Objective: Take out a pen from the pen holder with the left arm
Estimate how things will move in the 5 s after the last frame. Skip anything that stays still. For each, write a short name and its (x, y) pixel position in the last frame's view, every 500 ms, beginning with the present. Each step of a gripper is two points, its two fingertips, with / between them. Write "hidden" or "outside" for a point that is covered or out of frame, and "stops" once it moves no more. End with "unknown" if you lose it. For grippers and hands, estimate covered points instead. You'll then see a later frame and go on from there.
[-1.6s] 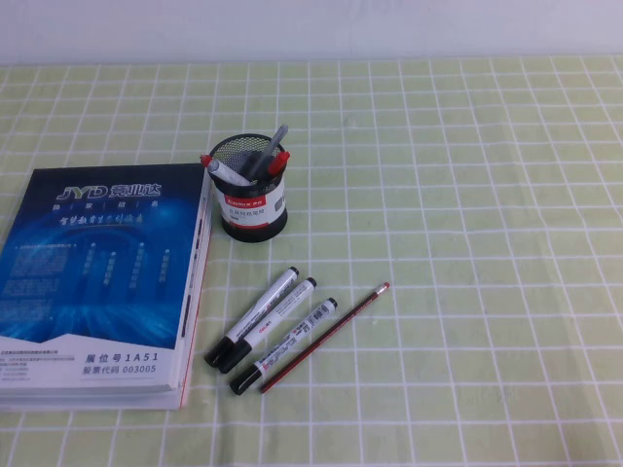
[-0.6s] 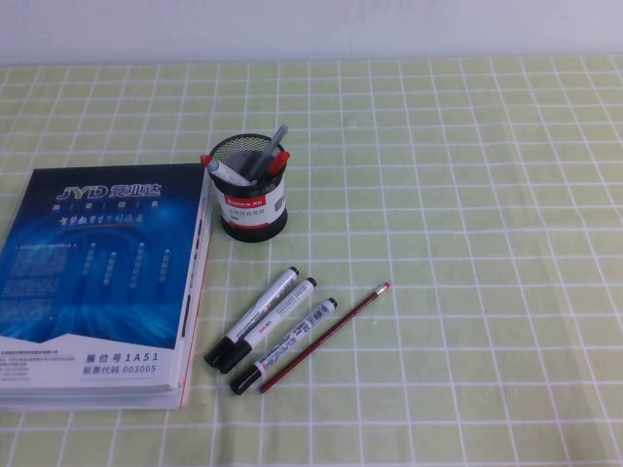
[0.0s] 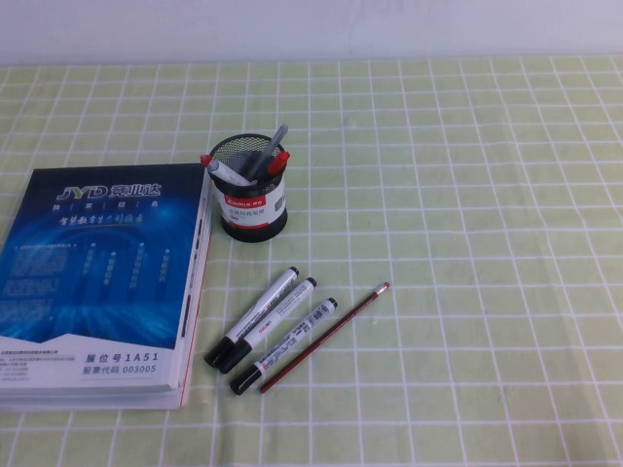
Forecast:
robot's left gripper: outside outside outside outside outside outside outside outside outside (70, 109)/(70, 109) (166, 122)/(166, 122)

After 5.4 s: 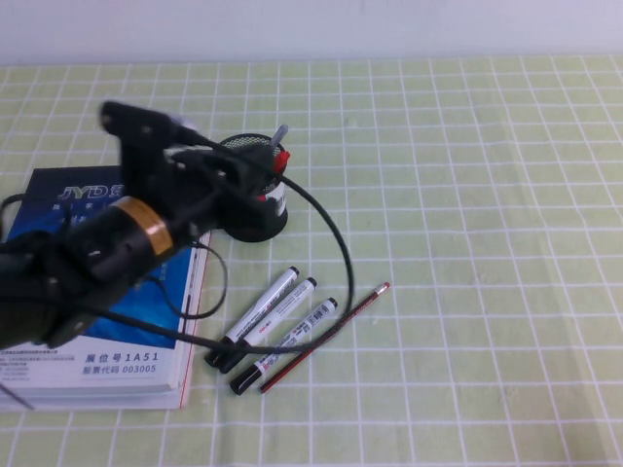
black pen with red cap: (262, 187) (262, 187) (262, 187) (262, 187) (262, 187) hidden hidden hidden (262, 136) (269, 136) (285, 223)
robot's left gripper: (265, 154)/(267, 154) (288, 181)/(312, 197) (289, 147)/(315, 165) (272, 127)/(307, 153) (278, 139)/(308, 163) (287, 141)/(293, 146) (285, 132)/(290, 135) (273, 95)/(278, 99) (271, 84)/(276, 87) (275, 47)/(281, 51) (291, 165)/(296, 168)

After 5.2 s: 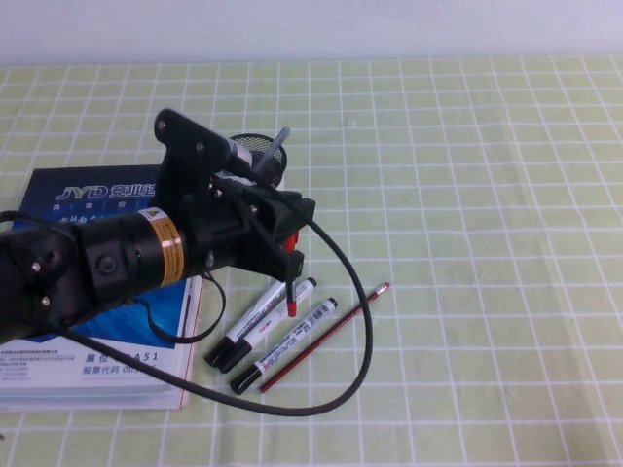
black pen with red cap: (292, 267) (321, 276) (340, 284) (344, 287) (348, 291) stops
robot's left gripper: (300, 205)/(305, 208) (305, 226)/(314, 232) (301, 207)/(318, 218) (251, 158)/(252, 158) (190, 186)/(191, 186) (195, 188)/(195, 189) (74, 279)/(74, 279) (24, 346)/(25, 346) outside outside outside

